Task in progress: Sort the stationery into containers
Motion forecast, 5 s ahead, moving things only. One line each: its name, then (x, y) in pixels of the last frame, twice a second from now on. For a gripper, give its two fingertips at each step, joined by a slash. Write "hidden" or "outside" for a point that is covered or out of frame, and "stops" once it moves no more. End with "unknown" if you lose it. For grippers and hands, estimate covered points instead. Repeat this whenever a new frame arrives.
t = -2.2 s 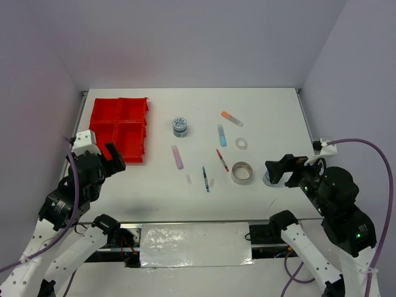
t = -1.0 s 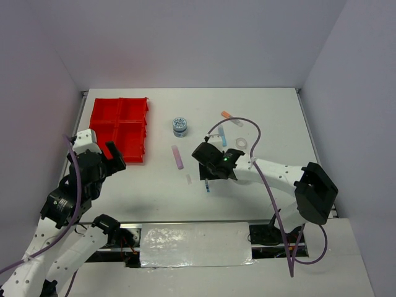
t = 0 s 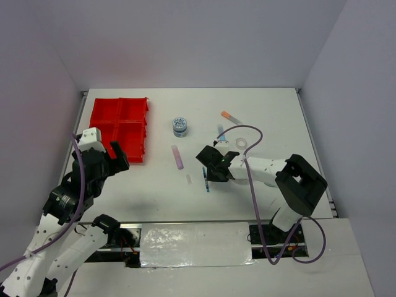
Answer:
robot's left gripper: (102, 158)/(126, 153) (102, 158)/(127, 153) (103, 158)/(127, 153) (104, 158)/(129, 153) (106, 158)/(130, 154) (112, 158)/(136, 155) (172, 173)/(194, 173) (199, 174)/(217, 174) (198, 177)/(211, 177) (203, 178)/(205, 178) (203, 184)/(205, 184)
robot's right gripper: (212, 177)/(220, 177) (211, 177)/(218, 178) (211, 178)/(218, 179) (209, 180)/(216, 181) (212, 180)/(215, 181) (216, 180)/(219, 180) (237, 161)/(240, 161) (254, 166)/(257, 167) (256, 166)/(260, 167) (253, 168)/(256, 168) (250, 161)/(253, 161)

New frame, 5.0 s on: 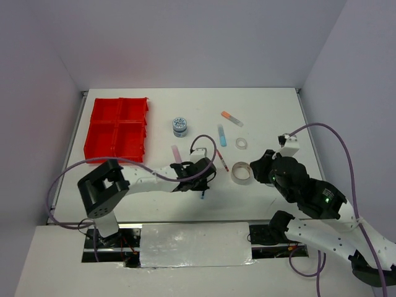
blue pen: (204, 186) (207, 176) (204, 182) (203, 180) (203, 179) stops
clear pen cap: hidden (226, 150) (212, 149) (210, 153) stops
robot's left gripper: (204, 184)/(206, 184) (205, 177)/(206, 177) (204, 181)/(205, 183) (203, 180)/(204, 181) (203, 178)/(203, 180) (204, 179)/(204, 180) (204, 179)/(205, 180) (203, 177)/(204, 178) stops
robot's right gripper: (251, 162)/(254, 162) (225, 138)/(227, 138) (211, 141)/(213, 141) (211, 143)/(213, 143) (208, 149)/(210, 148) stops

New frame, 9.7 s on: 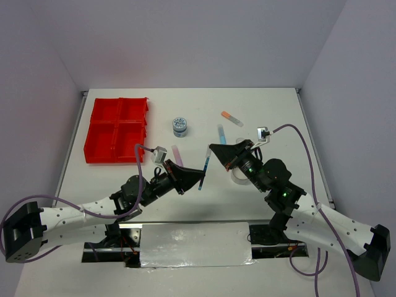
blue pen: (204, 173) (204, 171) (202, 172) (201, 172) (201, 172) (200, 171) (200, 169) stops
clear pen cap: (209, 151) (207, 152) (206, 153) (204, 153) (204, 153) (205, 153) (204, 150) (203, 148) (204, 146) (203, 147) (201, 149)
robot's right gripper: (211, 144)/(212, 144) (210, 145)/(210, 145) (209, 146)/(210, 146) (206, 148)/(207, 147) (205, 147)/(206, 147) (204, 149)/(207, 148) (201, 152)/(207, 149) (196, 158)/(201, 155) (196, 158)/(197, 158) (198, 158)/(199, 157) (195, 160)/(197, 159)

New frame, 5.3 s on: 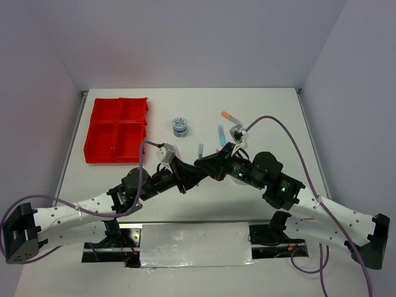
blue pen: (199, 168) (197, 168) (200, 171) (197, 173) (193, 175) (190, 177) (191, 180) (194, 180) (197, 180) (197, 181) (194, 177)
clear pen cap: (200, 149) (199, 151) (203, 154) hidden hidden hidden hidden (197, 165) (200, 164) (200, 166) (196, 162)
robot's left gripper: (206, 170)/(208, 172) (205, 171)/(206, 174) (207, 174)/(208, 177) (208, 174)/(209, 177) (206, 176)/(208, 179) (197, 183)/(199, 186) (197, 184)/(198, 187) (202, 182)/(203, 185) (205, 181)/(206, 184) (204, 181)/(206, 184) (201, 181)/(203, 184)
robot's right gripper: (194, 161)/(196, 160) (194, 164)/(202, 154) (195, 153)/(204, 143) (196, 150)/(199, 147) (196, 152)/(198, 151) (185, 160)/(186, 159) (185, 163)/(186, 162) (193, 166)/(198, 160) (195, 166)/(201, 160) (196, 165)/(197, 165) (192, 167)/(193, 166)

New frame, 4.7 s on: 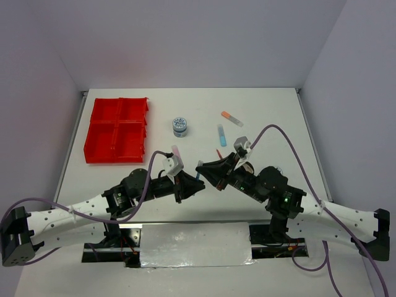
blue pen: (197, 181) (193, 174) (185, 162) hidden (130, 144) stops
clear pen cap: (200, 166) (194, 159) (184, 148) hidden hidden hidden (126, 139) stops
robot's left gripper: (204, 182)/(205, 185) (200, 181)/(202, 184) (193, 165)/(195, 168) (125, 123)/(128, 122) (126, 139)/(129, 137) (126, 143)/(134, 139) (122, 141)/(137, 133) (137, 136)/(158, 128) (169, 173)/(190, 169) (166, 174)/(187, 167) (156, 174)/(177, 166)
robot's right gripper: (195, 167)/(196, 166) (192, 166)/(193, 165) (192, 157)/(210, 142) (231, 158)/(247, 146) (230, 167)/(246, 154) (223, 169)/(240, 156) (220, 169)/(238, 156) (216, 160)/(237, 154) (221, 160)/(242, 159) (217, 148)/(228, 146) (218, 157)/(227, 155)

